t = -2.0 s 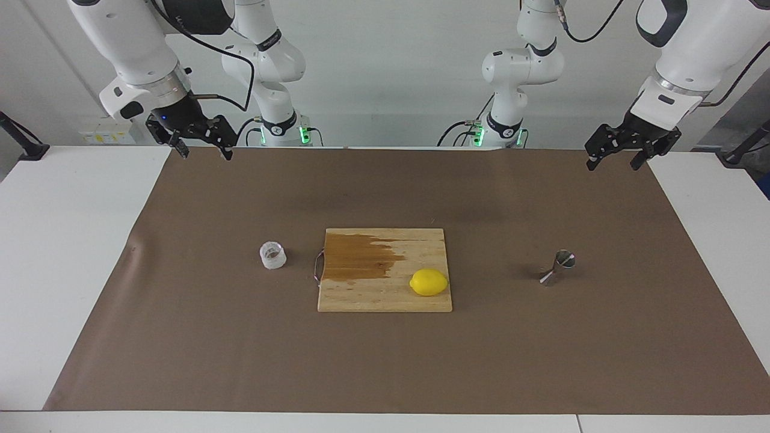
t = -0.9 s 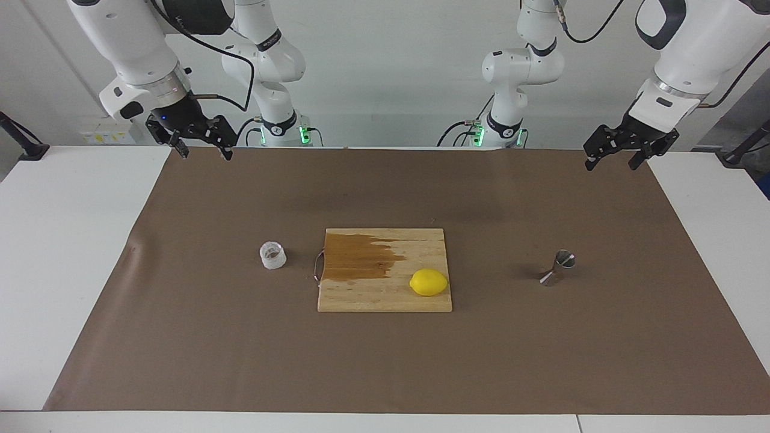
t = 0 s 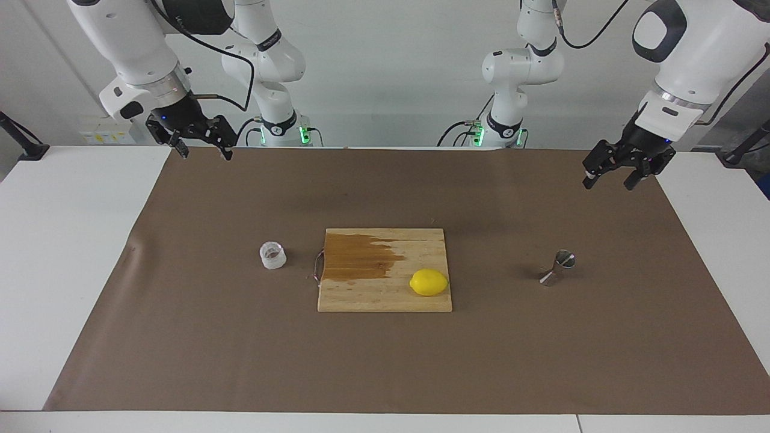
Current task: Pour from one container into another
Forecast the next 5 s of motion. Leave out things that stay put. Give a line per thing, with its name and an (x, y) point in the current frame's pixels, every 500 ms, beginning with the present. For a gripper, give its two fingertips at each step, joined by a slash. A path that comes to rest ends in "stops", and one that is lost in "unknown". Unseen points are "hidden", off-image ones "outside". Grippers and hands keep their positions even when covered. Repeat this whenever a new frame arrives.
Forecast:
robot's left gripper: (589, 185)/(627, 186) (568, 220)/(591, 215) (557, 231)/(568, 217) (547, 235)/(552, 211) (556, 249)/(555, 224) (564, 264)/(558, 235) (565, 259)/(560, 230) (561, 262)/(559, 233) (567, 267)/(563, 238) (568, 271)/(563, 241) (564, 274)/(559, 244)

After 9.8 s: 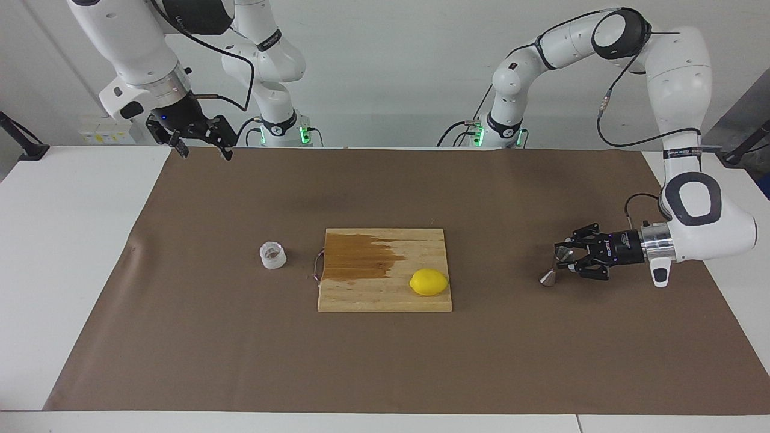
steel jigger: (556, 267) (556, 267) (554, 266) (549, 264) (533, 259) (495, 258) (450, 256) (402, 253) (376, 247) (369, 246) (368, 246)
robot's left gripper: (559, 266)/(557, 249) (559, 266)/(557, 250) (558, 266)/(556, 250) (554, 264)/(551, 247) (539, 259)/(536, 240) (505, 262)/(499, 242) (456, 260)/(449, 239) (404, 255)/(396, 236) (376, 249)/(365, 233) (366, 248)/(355, 233) (367, 249)/(356, 235)

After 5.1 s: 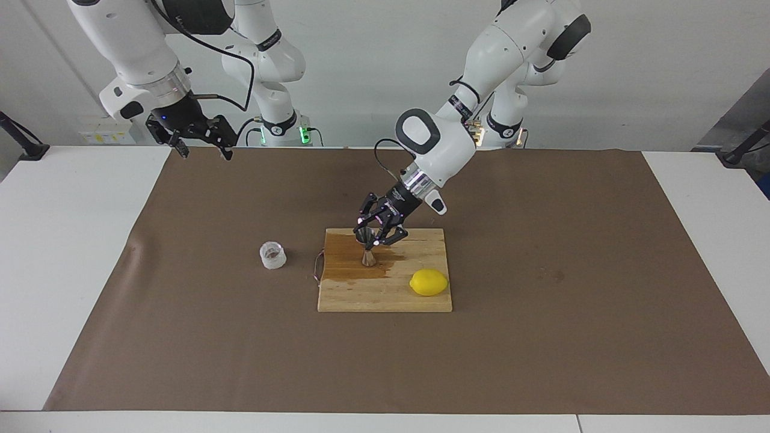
robot's left gripper: (366, 249)/(355, 235) (366, 250)/(355, 236) (372, 254)/(355, 231) (373, 254)/(353, 228) (364, 249)/(345, 220) (377, 249)/(361, 219) (385, 246)/(381, 220) (387, 236)/(403, 223) (423, 244)/(450, 239) (456, 233)/(489, 233) (501, 211)/(536, 209)
robot's right gripper: (187, 154)/(228, 156) (187, 154)/(228, 156) (181, 156)/(224, 153) (151, 177)/(189, 156) (170, 212)/(192, 182) (209, 248)/(223, 217) (247, 271)/(256, 242) (265, 273)/(271, 244) (277, 272)/(281, 244) (276, 270)/(279, 255) (277, 269)/(282, 253)

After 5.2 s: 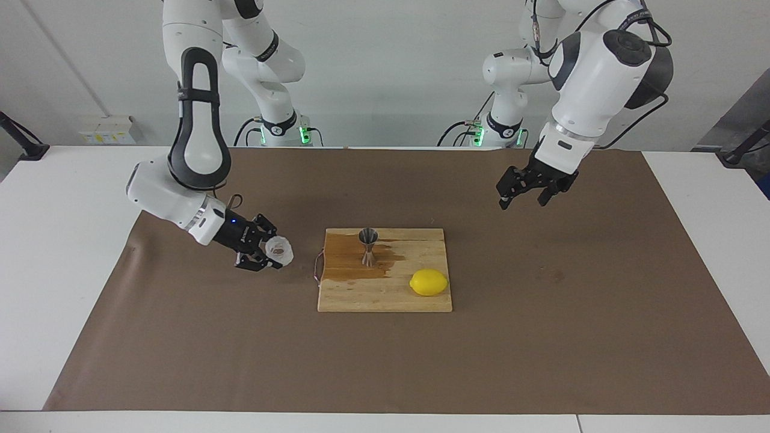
small clear cup: (279, 250) (315, 243) (340, 232) (344, 227) (349, 224) (349, 223) (350, 223) (351, 223) (352, 223) (339, 227) (316, 236)
robot's left gripper: (522, 197)/(558, 194) (580, 195)/(616, 193) (574, 190)/(612, 191) (590, 164)/(630, 163) stops
robot's right gripper: (293, 262)/(298, 245) (329, 254)/(334, 238) (341, 249)/(346, 233) (335, 243)/(339, 228) (338, 239)/(341, 224) (339, 237)/(341, 223) (338, 237)/(340, 223) (339, 237)/(342, 222) (341, 238)/(344, 224) (350, 240)/(352, 226) (315, 253)/(318, 237)

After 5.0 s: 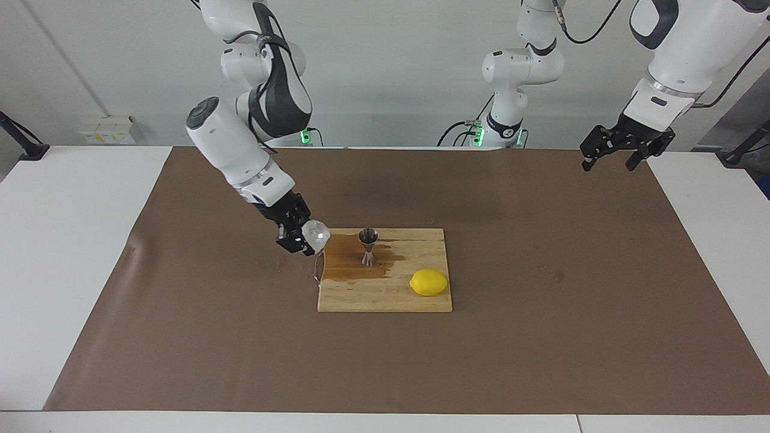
small clear cup: (315, 236) (272, 242) (266, 242) (268, 249) stops
robot's right gripper: (314, 253)/(317, 238) (273, 258)/(277, 244) (272, 257)/(276, 243) (270, 265)/(274, 252) (273, 266)/(277, 253) (265, 271)/(272, 247) (255, 253)/(265, 225) (239, 244)/(258, 217) (238, 219)/(270, 205) (217, 181)/(255, 180) (195, 142)/(236, 143)

